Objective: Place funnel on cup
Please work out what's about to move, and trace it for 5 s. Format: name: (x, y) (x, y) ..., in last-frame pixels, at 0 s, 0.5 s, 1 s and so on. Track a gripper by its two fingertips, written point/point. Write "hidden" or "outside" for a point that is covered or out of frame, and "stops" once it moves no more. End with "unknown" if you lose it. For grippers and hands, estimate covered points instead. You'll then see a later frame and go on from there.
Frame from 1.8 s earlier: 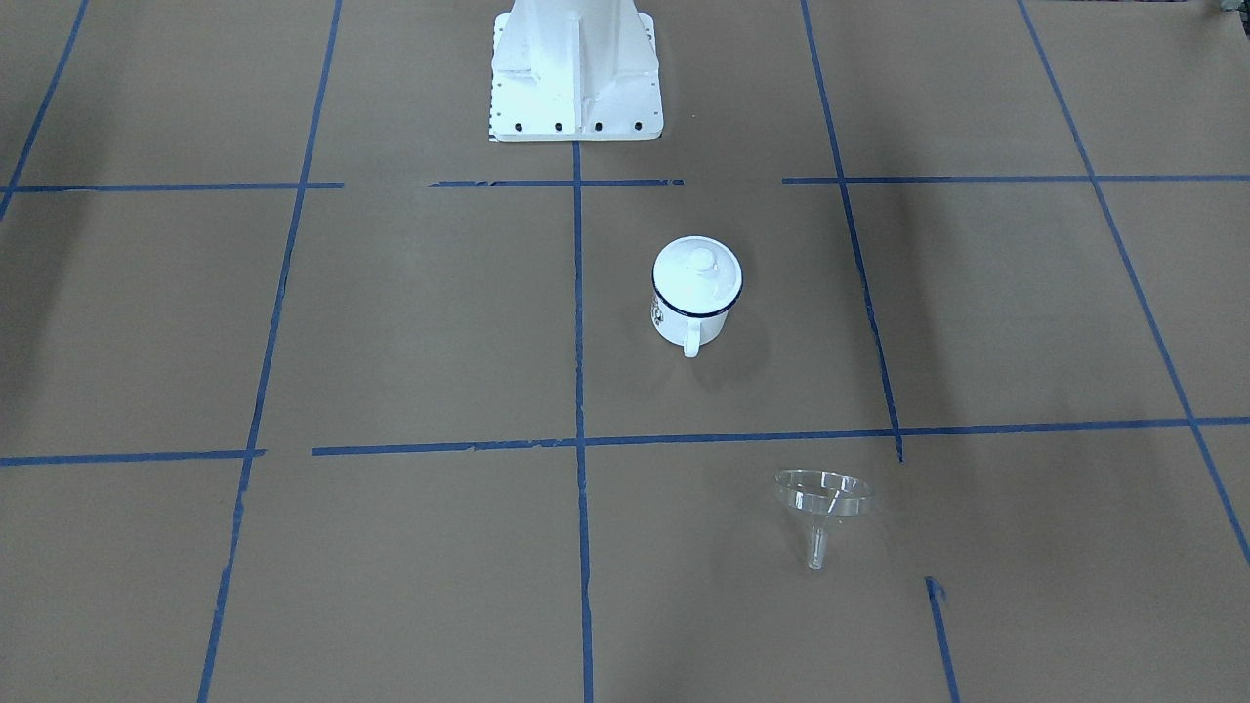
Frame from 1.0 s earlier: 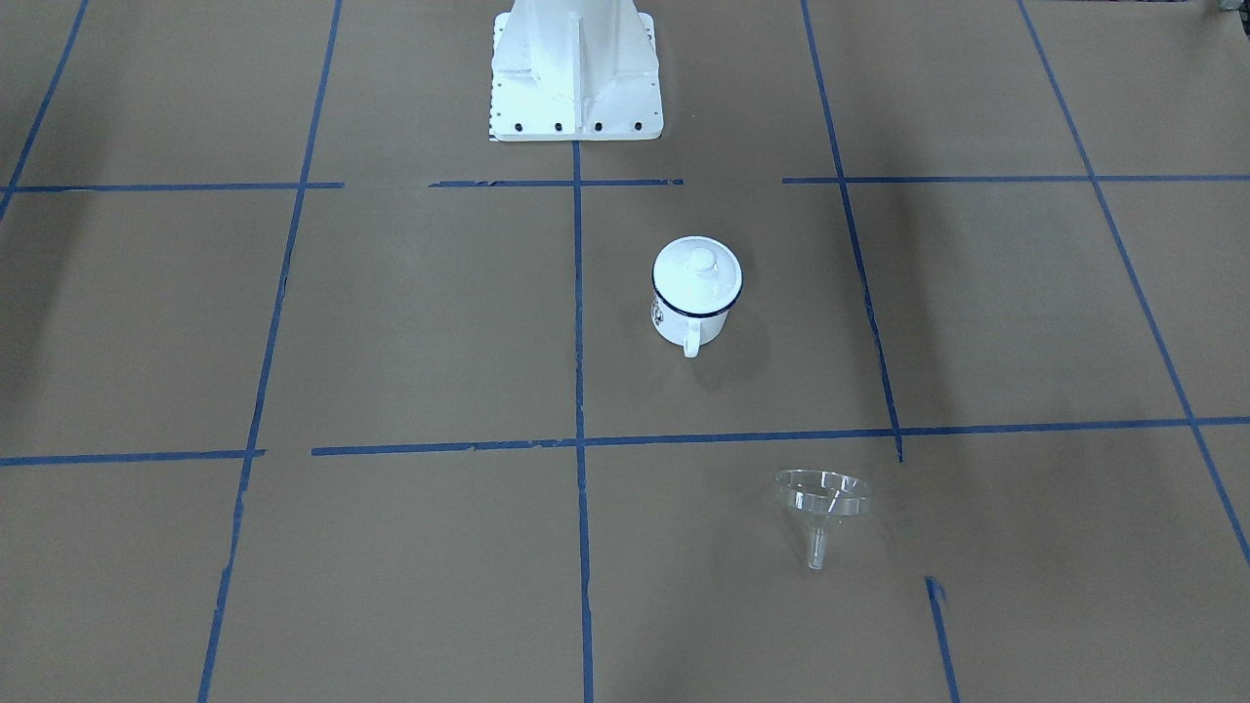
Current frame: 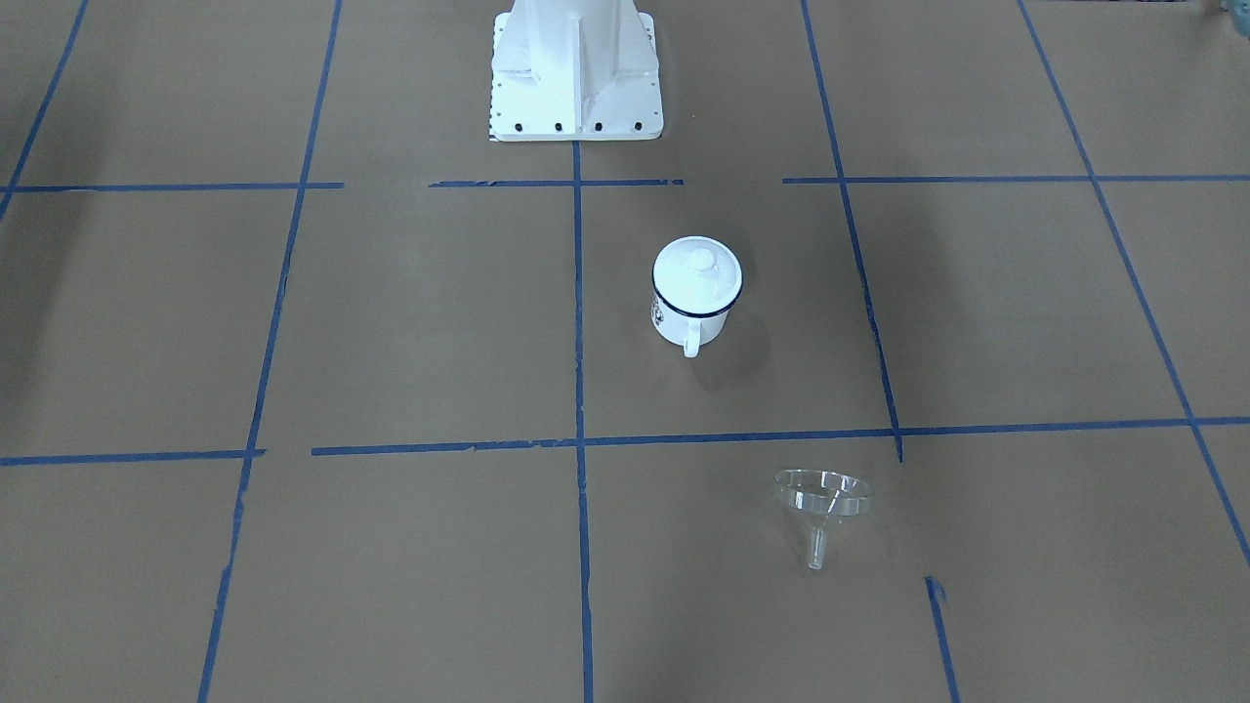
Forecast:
white round lid: (697, 271) (697, 271) (697, 271) (697, 271) (697, 271) (697, 271) (697, 271) (697, 271) (717, 267) (750, 261) (782, 254)
robot's left gripper: outside (1128, 280)/(1034, 276) (937, 268)/(852, 261) (819, 257)/(740, 250) (757, 253)/(683, 252) (743, 255)/(672, 254) (738, 265)/(675, 265) (729, 269)/(679, 269) (714, 264)/(688, 265) (742, 227)/(715, 228) (823, 248)/(797, 248)

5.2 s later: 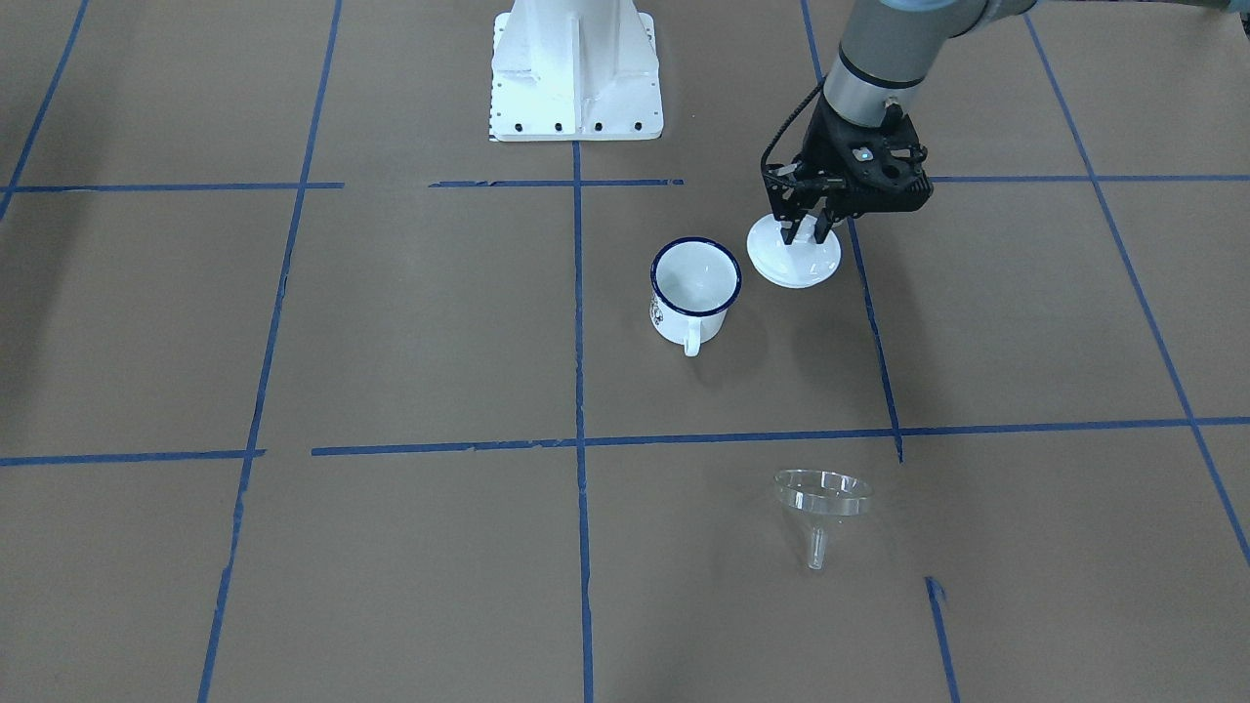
white round lid: (793, 252) (830, 319) stops
clear funnel: (822, 508) (822, 508) (822, 508) (822, 508) (822, 508) (822, 508) (822, 508) (827, 503) (849, 484) (844, 430) (805, 334)
robot's left gripper: (835, 265)/(809, 266) (850, 313)/(826, 314) (868, 317)/(818, 317) (882, 325)/(819, 338) (855, 373)/(810, 409) (841, 455)/(813, 506) (832, 483)/(805, 533) (826, 503)/(806, 540) (845, 505)/(843, 510) (879, 400)/(877, 405) (831, 302)/(826, 306)

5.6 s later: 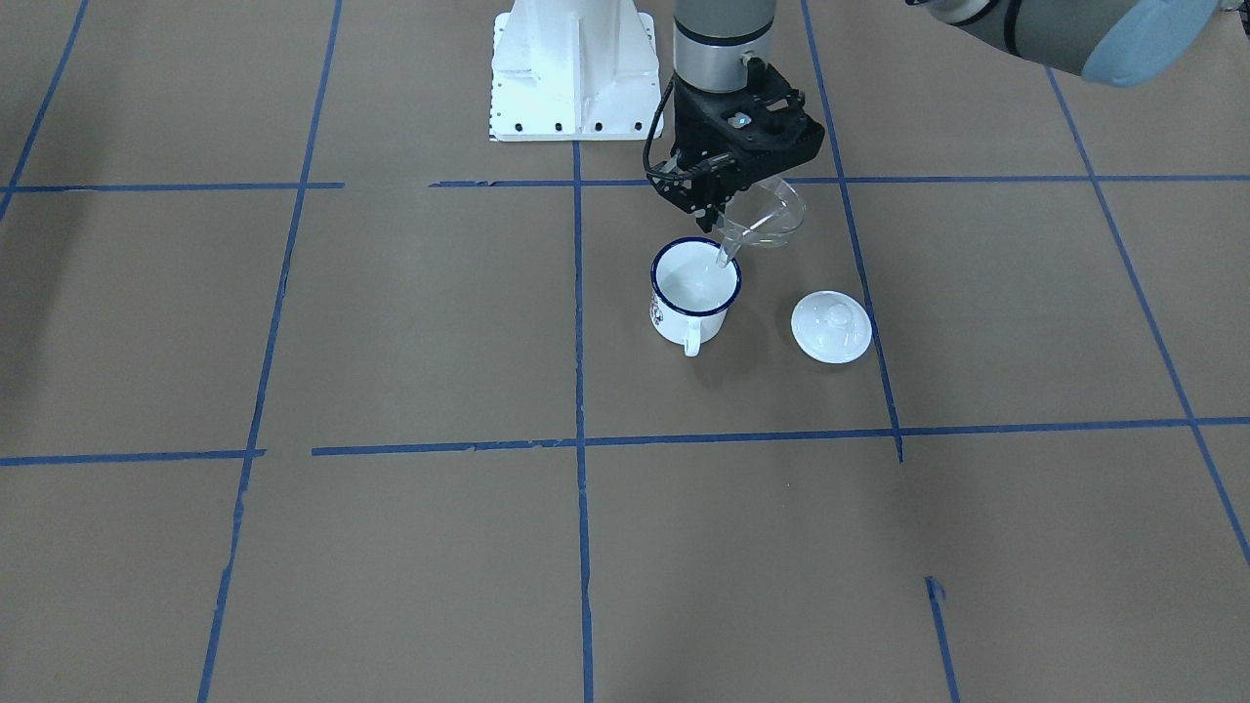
clear funnel: (758, 217) (737, 222) (716, 228) (709, 241) (703, 255) (697, 269) stops
robot's left gripper: (710, 225)/(703, 228) (688, 230)/(682, 232) (668, 244)/(661, 246) (670, 254)/(639, 264) (701, 242)/(629, 262) (751, 240)/(672, 252) (987, 287)/(897, 286) outside/(1181, 281) outside outside outside

